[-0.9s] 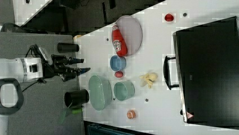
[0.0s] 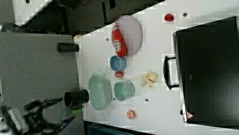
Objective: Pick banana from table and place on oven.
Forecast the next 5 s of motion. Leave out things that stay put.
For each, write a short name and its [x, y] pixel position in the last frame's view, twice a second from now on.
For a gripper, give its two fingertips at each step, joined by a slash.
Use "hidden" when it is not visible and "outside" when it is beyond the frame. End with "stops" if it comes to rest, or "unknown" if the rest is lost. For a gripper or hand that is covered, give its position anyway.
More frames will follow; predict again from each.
plush peeled banana: [149, 79] [149, 79] [149, 79] [149, 79] [147, 79] [137, 78] [129, 79] [123, 83] [142, 83] [186, 78] [189, 71]
black two-finger gripper: [63, 99]/[75, 117] [113, 82]/[122, 96] [124, 79]/[132, 91] [136, 76]/[143, 85] [144, 74]/[150, 81] [134, 75]/[140, 80] [125, 76]/[131, 81] [118, 79]/[124, 86] [136, 79]/[143, 86] [180, 75]/[186, 82] [179, 69]/[188, 81]

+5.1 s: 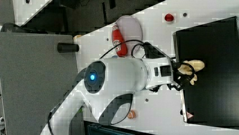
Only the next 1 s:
black two-finger gripper: [179, 67]/[189, 81] [148, 74]/[161, 89] [117, 80]/[133, 97]

